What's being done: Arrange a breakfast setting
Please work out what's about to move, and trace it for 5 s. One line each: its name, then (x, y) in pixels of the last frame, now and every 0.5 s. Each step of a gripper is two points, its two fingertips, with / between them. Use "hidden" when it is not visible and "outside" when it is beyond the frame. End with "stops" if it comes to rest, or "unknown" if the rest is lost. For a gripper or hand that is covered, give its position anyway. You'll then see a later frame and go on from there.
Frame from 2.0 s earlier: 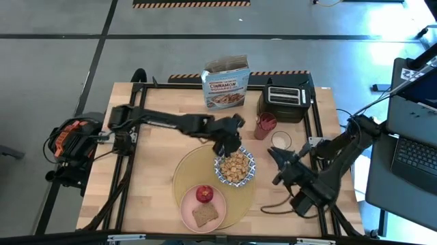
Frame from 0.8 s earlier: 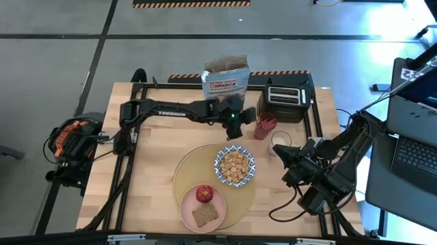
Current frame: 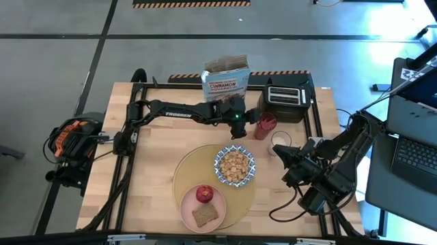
gold spoon: (262, 125) (262, 125) (262, 125) (262, 124) (263, 124) (264, 123) (265, 122) (266, 121) (257, 121) (241, 120) (225, 119)
robot's left gripper: (261, 119)/(255, 120) (261, 119)/(257, 120) (261, 120)/(258, 121) (264, 120)/(261, 121) (261, 120)/(260, 120) (260, 118)/(260, 118) (262, 118)/(262, 118) (264, 113)/(264, 113) (266, 109)/(266, 109) (252, 99)/(252, 99) (223, 100)/(223, 100)

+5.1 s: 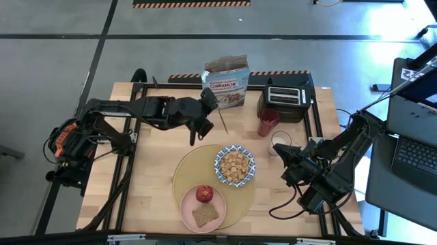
gold spoon: (222, 118) (210, 144) (207, 150) (208, 152) (210, 155) (211, 158) (211, 161) stops
robot's left gripper: (218, 104)/(218, 104) (209, 126)/(209, 126) (206, 131)/(206, 131) (208, 136)/(208, 136) (209, 138)/(209, 138) (211, 140)/(211, 140) (212, 143)/(212, 143) (210, 145)/(210, 145) (213, 145)/(213, 145) stops

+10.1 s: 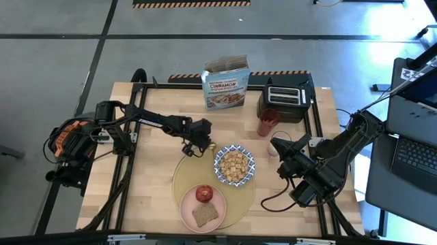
robot's left gripper: (206, 141)/(206, 141) (211, 144)/(211, 144) (212, 143)/(212, 143) (215, 144)/(215, 144) (216, 141)/(216, 141) (213, 136)/(213, 136) (199, 157)/(199, 157) (196, 163)/(196, 163) (188, 164)/(188, 164) (167, 144)/(167, 144) (159, 140)/(159, 140)
robot's right gripper: (272, 140)/(273, 139) (272, 140)/(273, 139) (272, 140)/(273, 139) (272, 140)/(273, 139) (272, 140)/(273, 139) (273, 139)/(274, 138) (267, 149)/(268, 148) (236, 185)/(236, 185) (277, 128)/(277, 128) (310, 130)/(310, 130) (317, 140)/(317, 140)

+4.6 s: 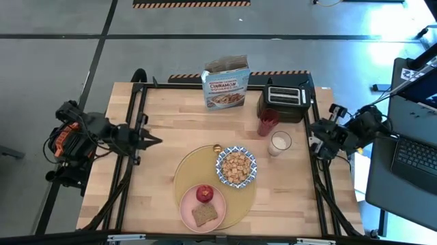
robot's left gripper: (163, 142)/(163, 142) (159, 140)/(159, 140) (157, 137)/(157, 137) (159, 138)/(159, 138) (166, 139)/(166, 139) (169, 148)/(169, 148) stops
robot's right gripper: (310, 128)/(310, 128) (314, 143)/(314, 143) (282, 148)/(282, 148) (301, 130)/(301, 130) (294, 133)/(294, 133) (283, 145)/(283, 145) (278, 144)/(278, 144) (283, 158)/(283, 158) (278, 152)/(278, 152) stops

